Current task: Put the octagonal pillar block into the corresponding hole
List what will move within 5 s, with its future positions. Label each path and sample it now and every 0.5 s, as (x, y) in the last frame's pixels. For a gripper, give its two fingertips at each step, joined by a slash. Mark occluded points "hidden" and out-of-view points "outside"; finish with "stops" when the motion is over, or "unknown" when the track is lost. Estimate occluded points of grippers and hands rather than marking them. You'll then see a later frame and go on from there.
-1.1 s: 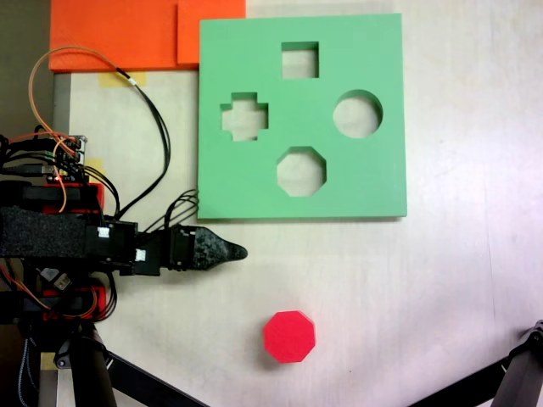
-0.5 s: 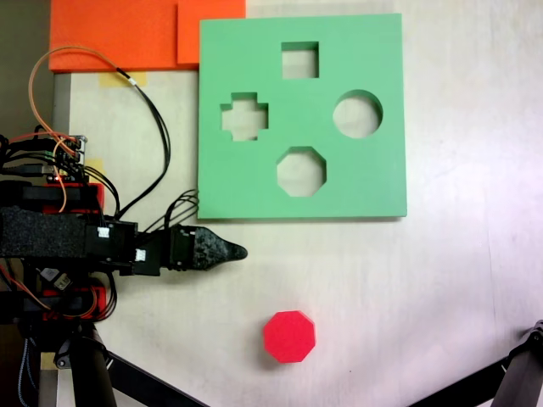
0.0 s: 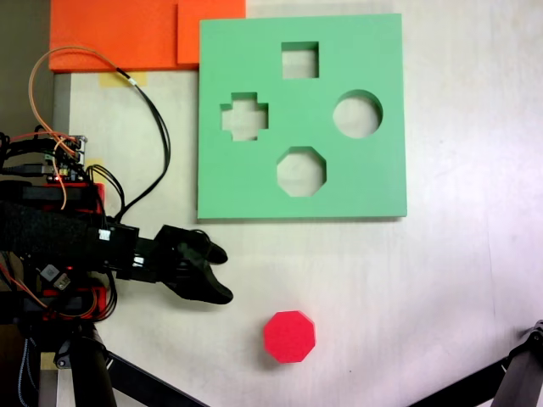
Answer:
red octagonal pillar block: (289, 337) (289, 337) (289, 337) (289, 337) (289, 337) (290, 333) (285, 326) (289, 249) (289, 207) (287, 178) (292, 171)
black robot gripper: (225, 259)/(230, 298) (228, 249)/(223, 303) (243, 257)/(238, 319) (264, 280)/(259, 347) (286, 302)/(281, 375) (289, 307)/(282, 360) (282, 296)/(274, 345) (279, 211)/(274, 263) (279, 168)/(274, 219) (279, 139)/(273, 190) (283, 133)/(279, 185)

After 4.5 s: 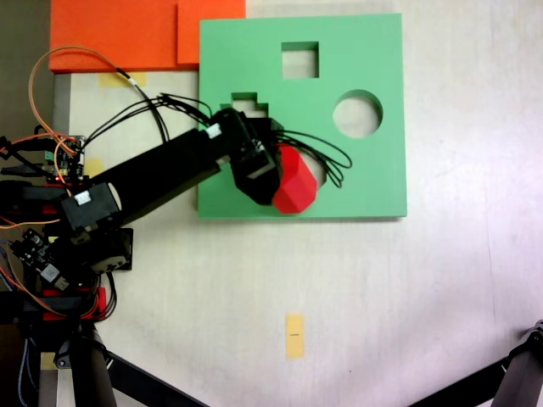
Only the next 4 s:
red octagonal pillar block: (287, 178) (292, 171) (297, 165) (301, 163) stops
black robot gripper: (279, 139)/(273, 190) (283, 133)/(279, 185) (288, 128)/(284, 181) (292, 127)/(294, 191) (278, 131)/(295, 205) (255, 163)/(281, 220) (252, 260)/(258, 260) (243, 252)/(246, 252) (243, 252)/(246, 252)

